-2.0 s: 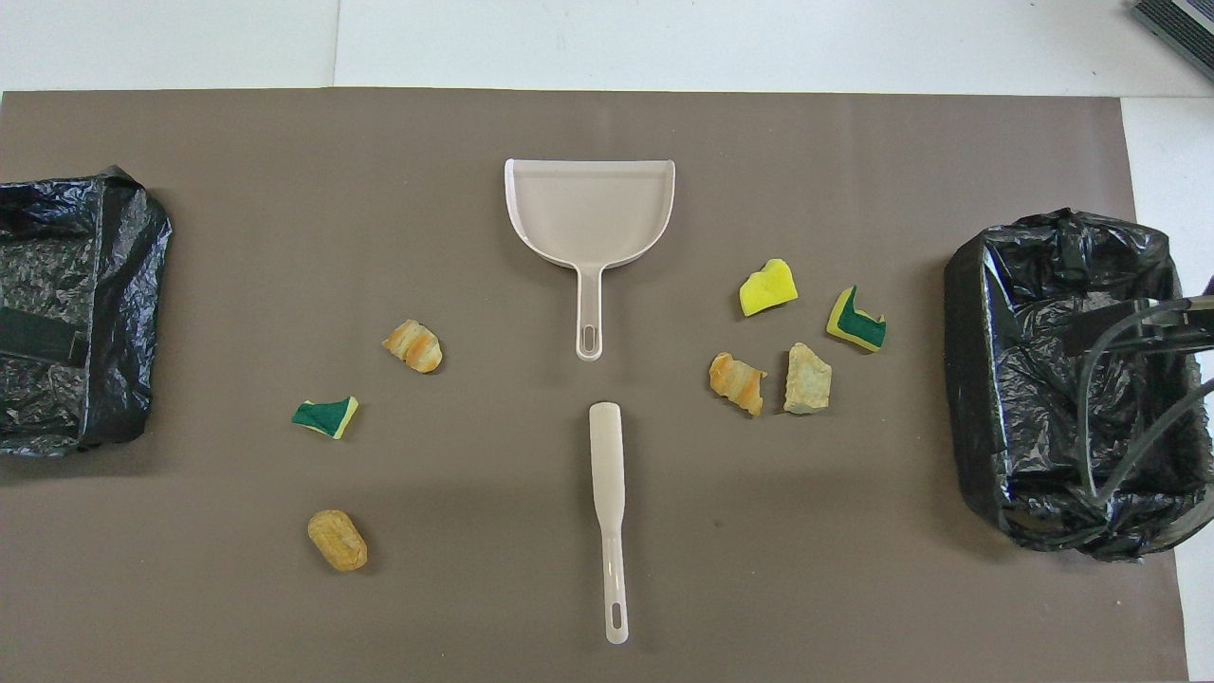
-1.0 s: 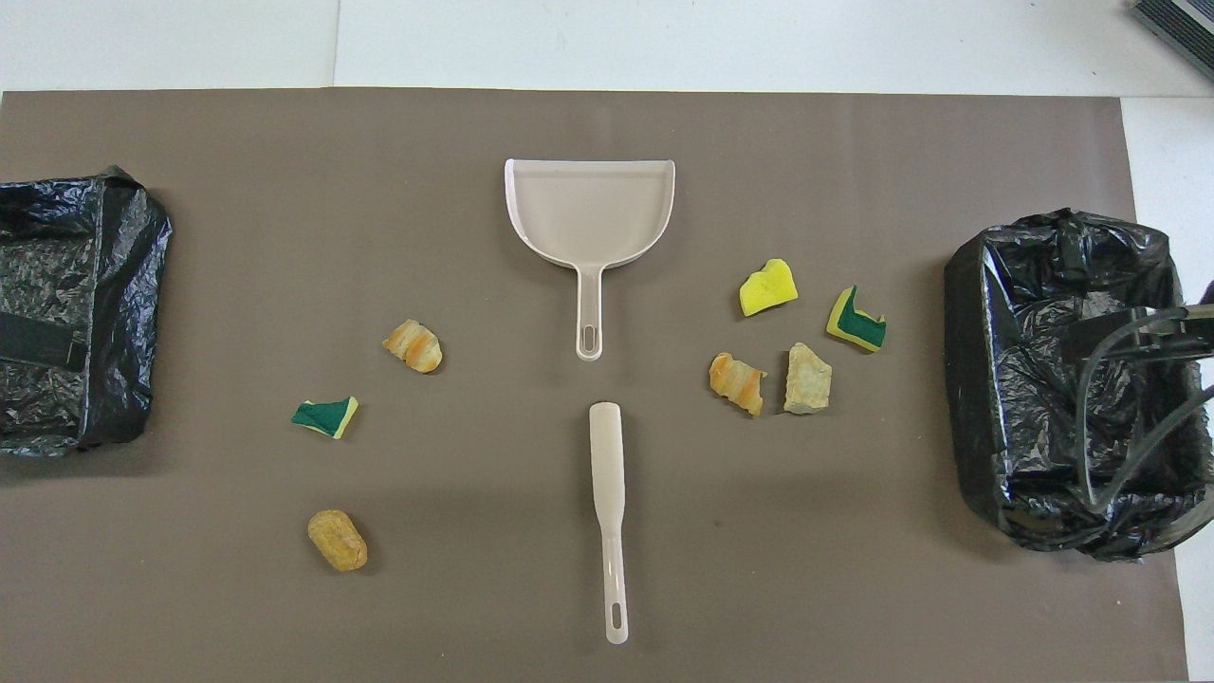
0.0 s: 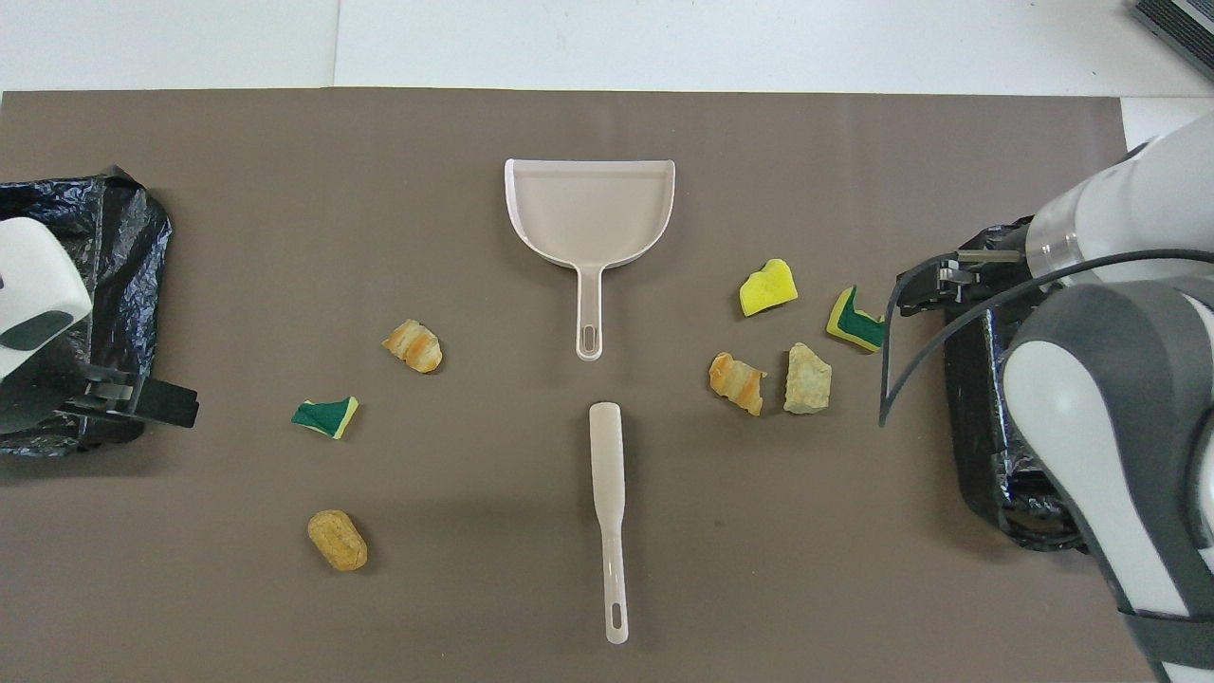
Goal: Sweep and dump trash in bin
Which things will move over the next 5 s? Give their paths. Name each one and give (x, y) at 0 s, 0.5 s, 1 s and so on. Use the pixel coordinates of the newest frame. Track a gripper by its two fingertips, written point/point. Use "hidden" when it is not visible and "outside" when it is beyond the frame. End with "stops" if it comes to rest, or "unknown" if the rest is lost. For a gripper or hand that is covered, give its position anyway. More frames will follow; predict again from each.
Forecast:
beige dustpan: (590, 228) (590, 228) (590, 228) (590, 228) (590, 228) (590, 228) (596, 223) (610, 227) (617, 261) (607, 310) (584, 350)
beige hand brush: (609, 516) (609, 516) (609, 516) (609, 516) (609, 516) (602, 517) (558, 521) (467, 538) (375, 584) (333, 605) (336, 582)
robot's left gripper: (183, 411)/(79, 397) (384, 457)/(289, 447) (563, 547)/(480, 539) (642, 572)/(567, 569) (638, 562)/(566, 560) (615, 561)/(587, 560) (572, 559)/(553, 559) (480, 574)/(458, 578) (401, 624)/(381, 638) (361, 659)/(341, 676) (385, 596)/(369, 613)
robot's right gripper: (999, 313)/(908, 307) (830, 259)/(752, 241) (688, 272)/(618, 254) (648, 293)/(579, 282) (645, 298)/(575, 295) (622, 319)/(556, 319) (605, 331)/(582, 332) (655, 301)/(631, 304) (751, 308)/(731, 326) (734, 336)/(728, 360) (710, 346)/(709, 371)

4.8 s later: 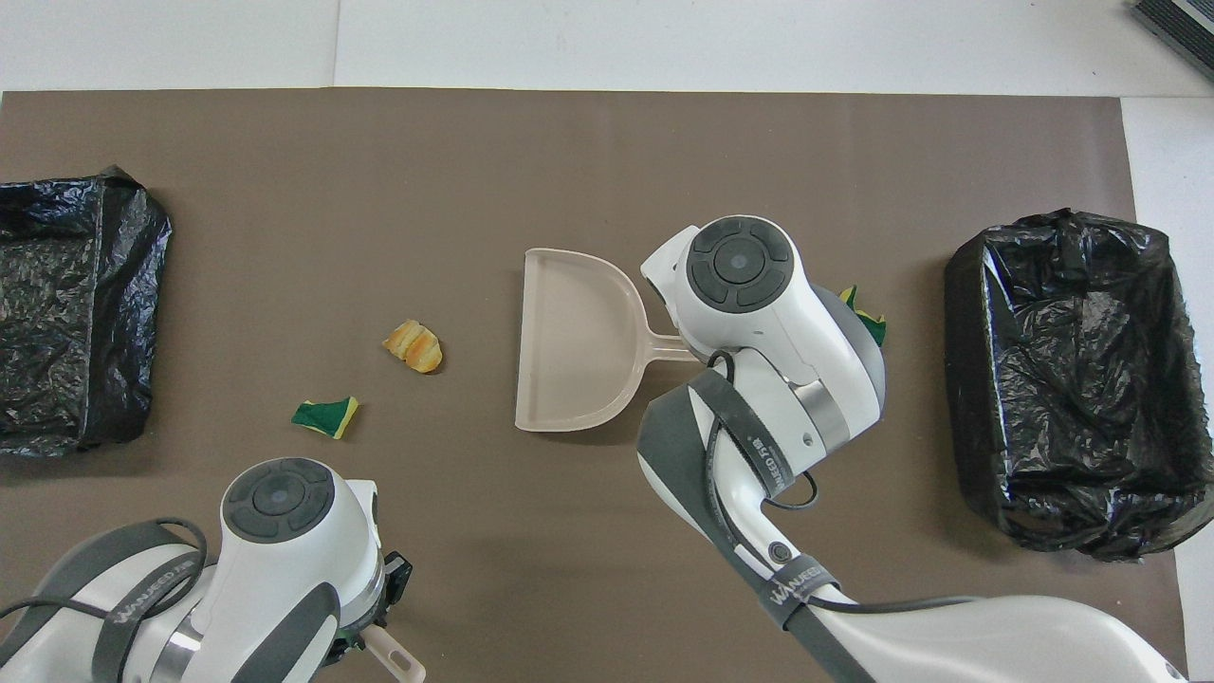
beige dustpan: (590, 341) (571, 366) (560, 388) (560, 389) (569, 389) (576, 380) (582, 367) (586, 357) (586, 357) (587, 356) (613, 337)
beige hand brush: (328, 605) (351, 534) (364, 470) (434, 478) (531, 469) (515, 435) (438, 390) (390, 360) (499, 402) (529, 430) (480, 481)
striped croissant piece: (413, 345) (413, 345) (413, 345) (443, 329) (449, 325) (450, 324) (450, 324) (457, 328) (553, 369) (593, 377) (615, 358)
green and yellow sponge piece: (326, 415) (326, 415) (349, 375) (448, 354) (504, 331) (554, 337) (564, 326) (572, 317) (581, 318) (610, 331) (637, 311)
golden brown nugget: hidden (377, 497) (391, 449) (466, 466) hidden (568, 443) (571, 428) (573, 417) (574, 417) (587, 415) (609, 399)
robot's left gripper: (375, 621)/(358, 638) (398, 545)/(382, 561) (396, 499)/(378, 510) (451, 514)/(431, 519) (551, 509)/(531, 511) (504, 466)/(484, 463) (415, 405)/(396, 399) (376, 399)/(359, 393) (493, 445)/(476, 438) (525, 468)/(507, 463) (454, 487)/(432, 485)
robot's right gripper: (718, 340)/(716, 365) (699, 359)/(698, 384) (689, 389)/(687, 414) (688, 389)/(685, 414) (694, 388)/(692, 413) (707, 380)/(703, 404) (720, 368)/(716, 391) stops

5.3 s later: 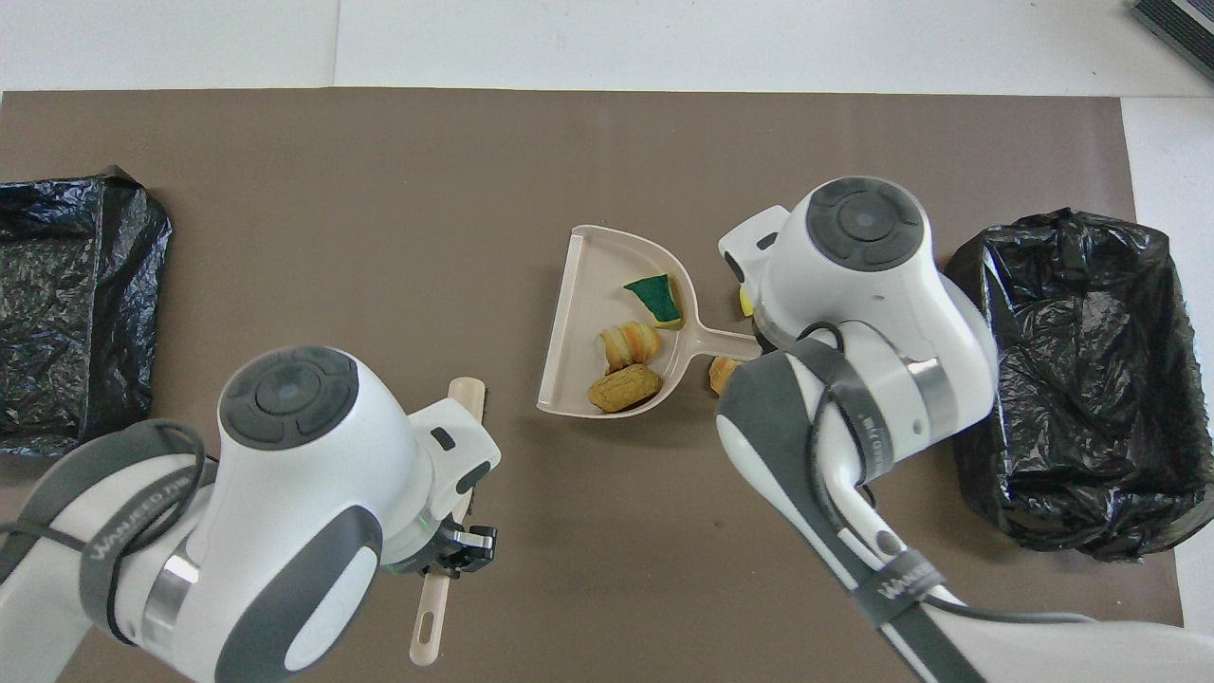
beige dustpan: (630, 324) (891, 314) (1105, 351) (1178, 379) (1202, 398) (1204, 392) (1199, 380) (1188, 369) (1173, 375) (1174, 364) (1098, 315)
beige hand brush: (448, 516) (509, 614) (539, 634) (547, 628) (554, 621) stops
striped croissant piece: (630, 345) (874, 341) (1088, 374) (1133, 402) (1114, 424) (1042, 440) stops
green and yellow sponge piece: (654, 298) (905, 288) (1119, 319) (1181, 344) (1187, 362) (1185, 357) (1175, 350) (1143, 346) (1121, 352) (1078, 364) (1075, 368)
golden brown nugget: (624, 389) (876, 389) (1093, 423) (1161, 447) (1176, 462) (1116, 448) (1094, 439) stops
robot's left gripper: (453, 567)/(430, 566) outside outside (547, 675)/(526, 674) (559, 653)/(482, 655) (514, 554)/(426, 572) (390, 411)/(288, 423) (289, 365)/(179, 372) (226, 348)/(118, 347) (202, 348)/(95, 343) (191, 362)/(84, 356)
robot's right gripper: (777, 341)/(772, 366) (1046, 331)/(1043, 360) outside outside outside outside outside outside outside outside outside

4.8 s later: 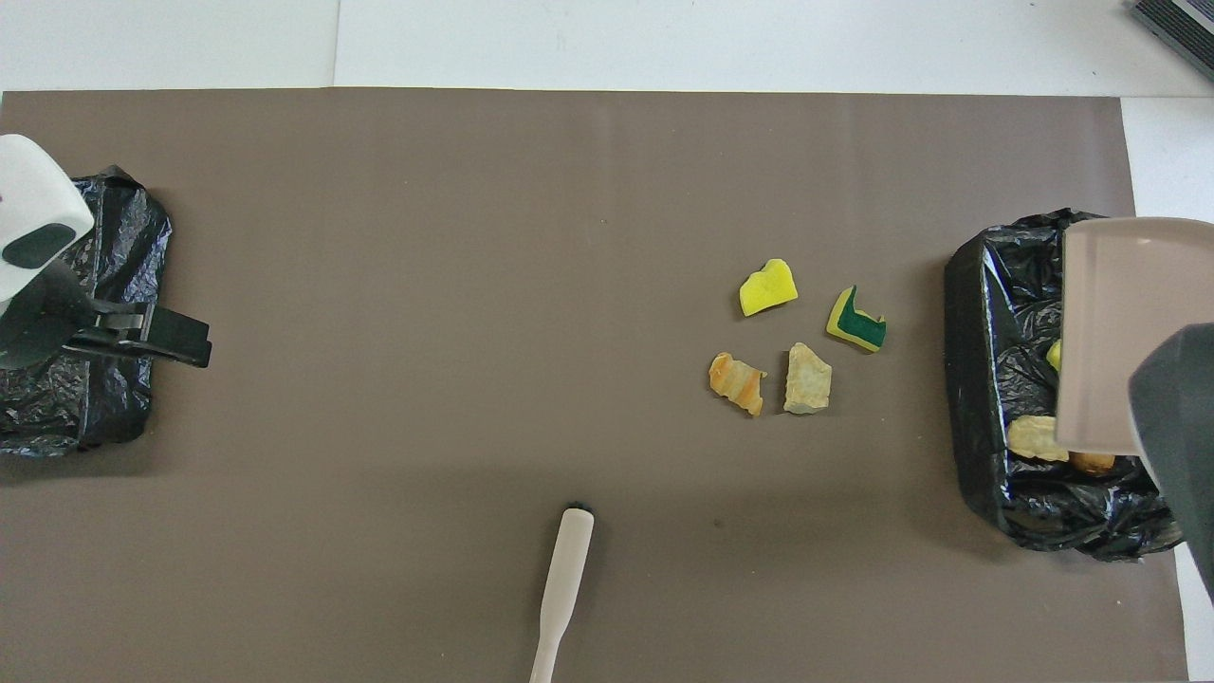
beige dustpan: (1178, 341) (938, 261) (756, 227) (600, 227) (526, 252) stops
robot's left gripper: (199, 352)/(92, 346) (145, 374)/(34, 374) (135, 390)/(22, 390) stops
robot's right gripper: outside (1101, 383)/(1071, 408) (773, 366)/(741, 372) (577, 351)/(550, 347) (526, 367)/(501, 365) (531, 365)/(506, 364) (554, 354)/(495, 352) (596, 378)/(514, 378) (594, 599)/(507, 592) (594, 668)/(518, 656) (574, 681)/(503, 670)

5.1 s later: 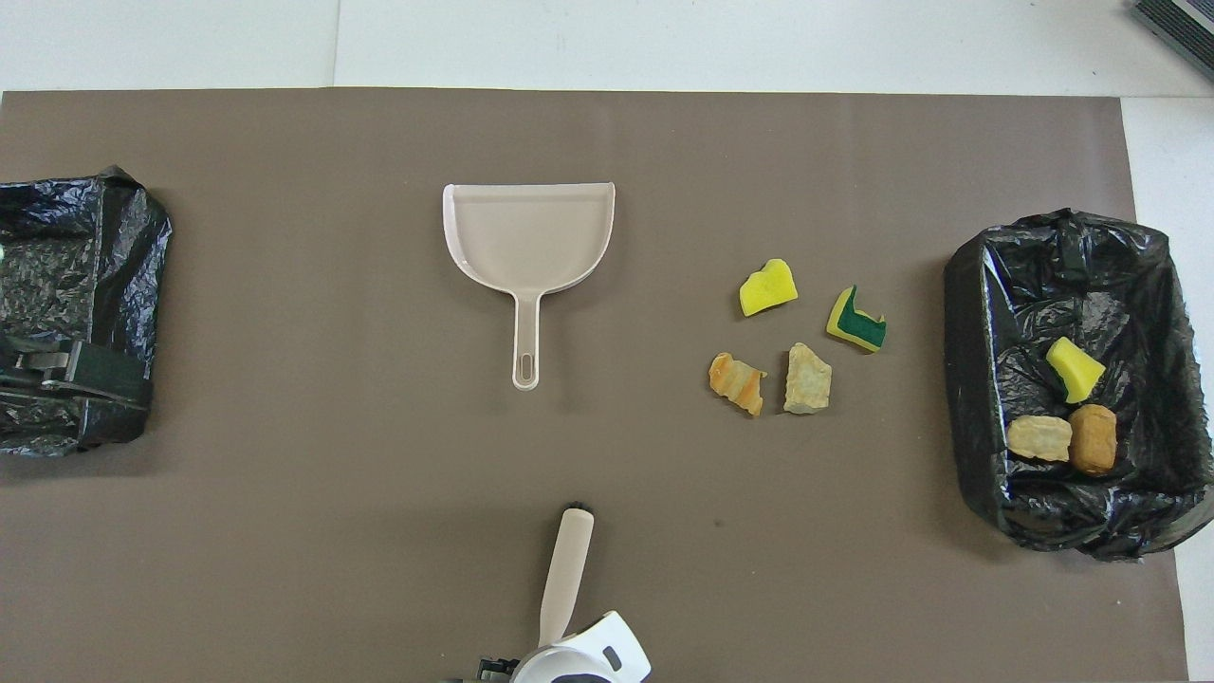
beige dustpan: (529, 252) (529, 252) (529, 252) (529, 252) (529, 252) (529, 252) (529, 252) (528, 252) (512, 245) (449, 222) (428, 280)
beige hand brush: (554, 620) (544, 619) (613, 559) (802, 458) (895, 381) (902, 342) (817, 380) (790, 385) (844, 438) (811, 458) (758, 446)
yellow sponge piece: (768, 288) (768, 288) (768, 288) (768, 288) (768, 288) (766, 289) (738, 296) (713, 298) (713, 298) (713, 298) (699, 291)
green and yellow sponge piece: (856, 323) (856, 323) (856, 323) hidden hidden (848, 325) (770, 351) (732, 349) (736, 351) (735, 351) (704, 345)
orange croissant piece: (736, 381) (736, 381) (736, 381) (736, 381) (736, 381) (734, 382) (716, 390) (704, 398) (704, 398) (702, 398) (659, 388)
pale bread piece: (806, 379) (806, 379) (806, 379) (806, 379) (806, 379) (803, 381) (773, 397) (759, 406) (761, 408) (758, 408) (707, 401)
robot's left gripper: (139, 393)/(25, 392) (135, 392)/(21, 391) (125, 390)/(10, 390) (159, 362)/(45, 361) (347, 312)/(250, 318) (488, 304)/(408, 309) (556, 313)/(486, 319) (555, 318)/(492, 323) (526, 314)/(503, 315) (409, 295)/(386, 285) (342, 326)/(327, 306)
robot's right gripper: (571, 681)/(504, 670) (543, 678)/(523, 675) (618, 619)/(595, 615) (840, 494)/(817, 498) (945, 389)/(923, 398) (928, 374)/(908, 383) (826, 417)/(807, 422) (810, 413)/(789, 416) (863, 483)/(840, 483) (823, 504)/(802, 504) (736, 482)/(717, 481)

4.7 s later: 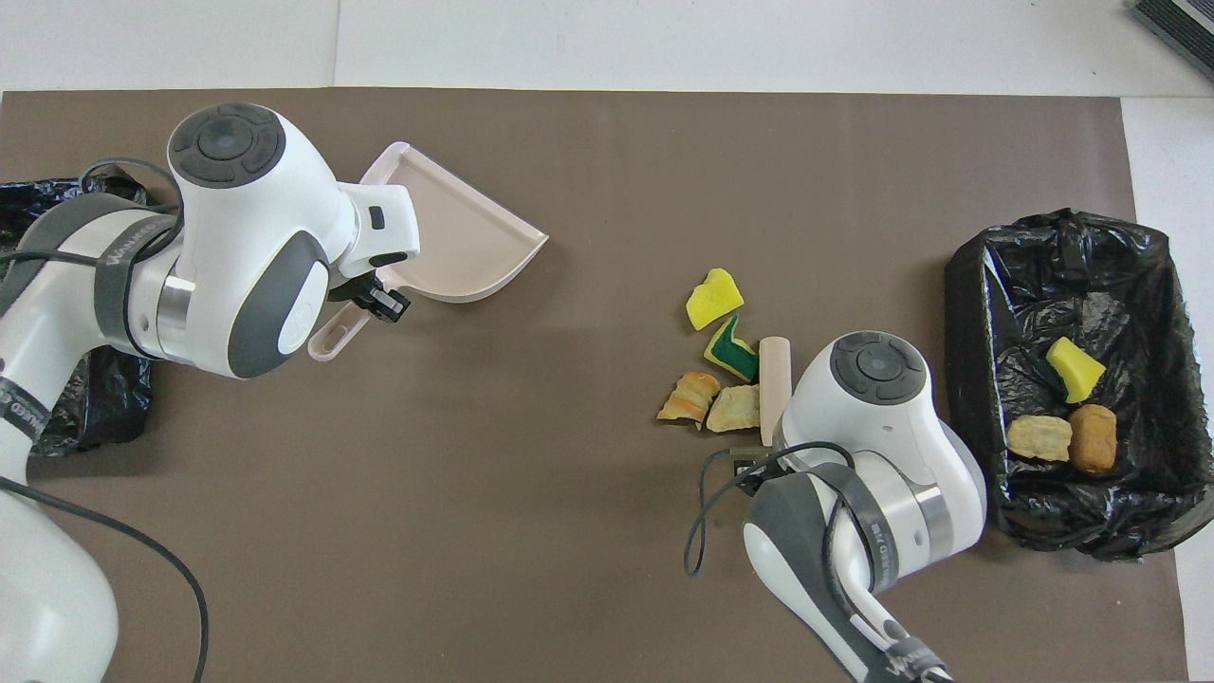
beige dustpan: (434, 239) (424, 305) (435, 359) (472, 384) (492, 386) (500, 382) (501, 381) (501, 381) (501, 381) (500, 380) (491, 373)
beige hand brush: (776, 452) (747, 442) (765, 419) (815, 374) (795, 354) (727, 394) (621, 448) (587, 450) (607, 441) (659, 468) (615, 541)
yellow sponge piece: (713, 298) (690, 287) (677, 281) (677, 281) (672, 280) (644, 286) (574, 322) (547, 327) (537, 324) (536, 323) (531, 316)
green and yellow sponge piece: (730, 351) (687, 341) (662, 336) (662, 336) (660, 336) (641, 333) (556, 362) (523, 363) (512, 357) (512, 355) (504, 350)
orange croissant piece: (689, 398) (641, 382) (613, 372) (613, 372) (613, 372) (605, 377) (521, 402) (490, 402) (482, 397) (482, 395) (476, 388)
pale bread piece: (738, 408) (688, 397) (658, 391) (658, 391) (658, 391) (653, 393) (567, 423) (537, 426) (529, 422) (527, 420) (523, 413)
robot's left gripper: (380, 309)/(359, 295) (320, 333)/(312, 310) (331, 393)/(328, 369) (375, 413)/(371, 389) (395, 413)/(391, 389) stops
robot's right gripper: (786, 496)/(766, 496) (714, 477)/(695, 476) (798, 477)/(777, 481) (866, 396)/(848, 406) (830, 366)/(814, 378) (745, 429)/(727, 437) (630, 502)/(611, 504) (561, 508)/(541, 506) (612, 501)/(591, 499) (689, 517)/(666, 517) (626, 606)/(603, 605)

